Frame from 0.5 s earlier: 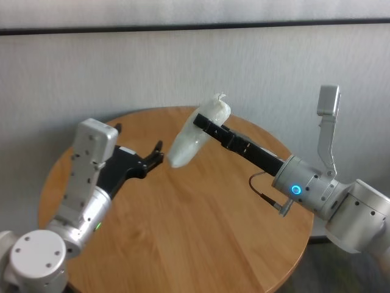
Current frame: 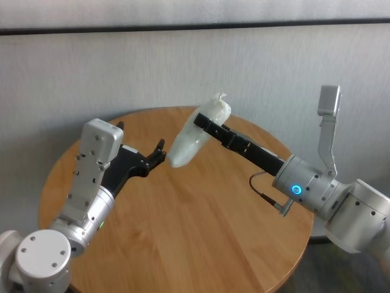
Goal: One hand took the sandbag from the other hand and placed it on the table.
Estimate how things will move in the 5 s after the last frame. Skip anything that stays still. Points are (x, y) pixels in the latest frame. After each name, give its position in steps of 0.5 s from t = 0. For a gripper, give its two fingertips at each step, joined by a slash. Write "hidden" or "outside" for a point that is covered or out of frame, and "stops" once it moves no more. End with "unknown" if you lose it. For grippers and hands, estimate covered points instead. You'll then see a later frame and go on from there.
white sandbag: (199, 132) (210, 132) (221, 132) (232, 131) (257, 145) (275, 156) (289, 166) (293, 174) (291, 178) (289, 181) (282, 176)
robot's right gripper: (197, 115)/(205, 118) (199, 114)/(207, 118) (209, 114)/(218, 118) (230, 116)/(241, 120) (252, 128)/(265, 132) (266, 144)/(282, 147) (278, 154)/(294, 156) (282, 162)/(299, 164) (280, 166)/(296, 167) (279, 166)/(296, 167) (276, 166)/(299, 167)

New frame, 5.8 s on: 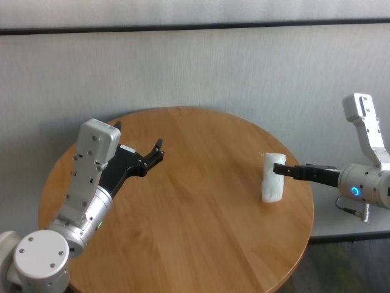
robot's right gripper: (273, 165)/(302, 167) (273, 165)/(302, 167) (266, 164)/(295, 162) (240, 153)/(268, 144) (207, 141)/(234, 126) (186, 143)/(212, 123) (174, 143)/(200, 121) (170, 140)/(197, 118) stops

